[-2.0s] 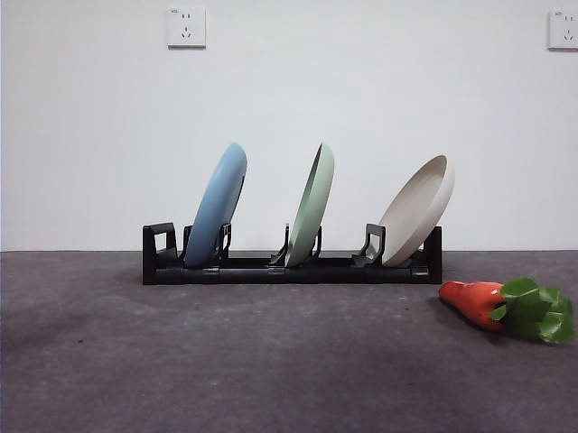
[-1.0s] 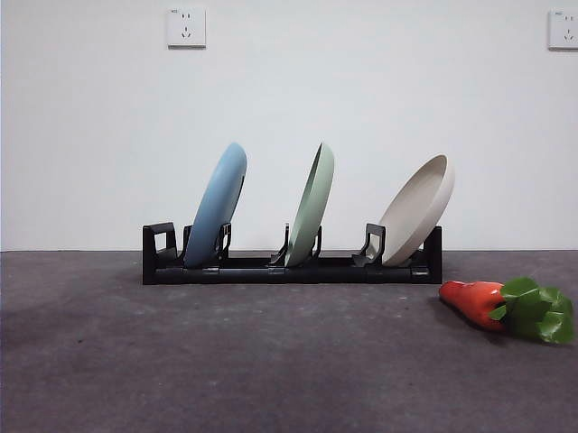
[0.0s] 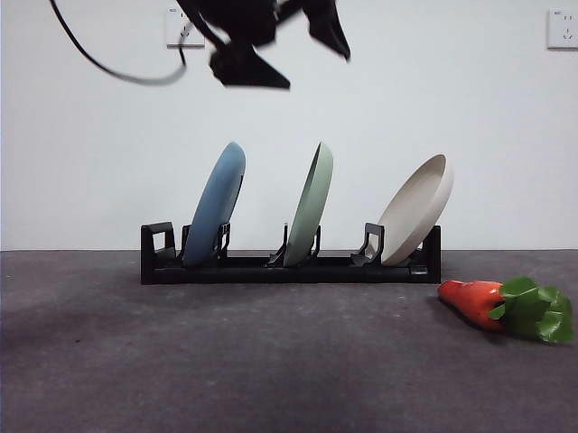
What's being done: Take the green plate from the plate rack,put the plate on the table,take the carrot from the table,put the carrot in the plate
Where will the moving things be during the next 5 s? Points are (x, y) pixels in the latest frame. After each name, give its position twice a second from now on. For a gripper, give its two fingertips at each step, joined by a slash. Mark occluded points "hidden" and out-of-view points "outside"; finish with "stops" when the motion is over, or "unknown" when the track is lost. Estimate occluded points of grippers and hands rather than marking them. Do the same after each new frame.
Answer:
green plate: (310, 205) (310, 205) (311, 205) (310, 170) (303, 79) (266, 181) (266, 295) (269, 320) stops
orange carrot with green leaves: (508, 309) (508, 309) (508, 309) (508, 309) (508, 309) (508, 309) (508, 309) (508, 309) (508, 309) (508, 309) (464, 297)
left gripper: (289, 87)/(349, 60) (302, 165)/(360, 152) (322, 177)/(344, 176) (326, 135)/(338, 137) (324, 30)/(333, 33) (291, 161)/(298, 169) (283, 309)/(290, 322) (278, 222)/(316, 258) (284, 58)/(347, 76) outside outside
right gripper: outside outside outside outside outside outside outside outside (483, 176)/(561, 186) (448, 296)/(524, 290) (424, 304)/(469, 289)

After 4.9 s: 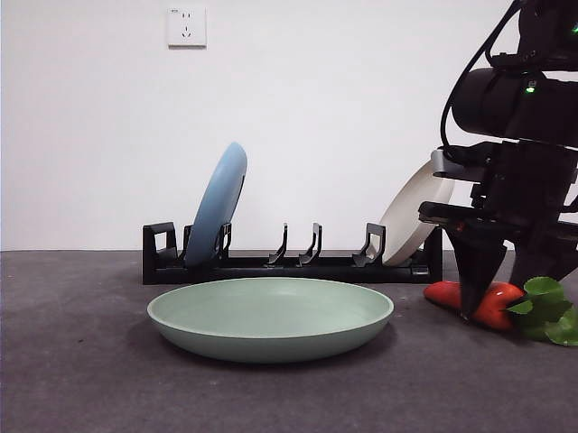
orange carrot with green leaves: (506, 309) (304, 254) (302, 308) stops
right gripper: (466, 318)/(511, 301) (262, 253)/(310, 245) (268, 288)/(323, 280) (310, 129)/(399, 170) (395, 26)/(482, 63) outside outside outside outside outside outside

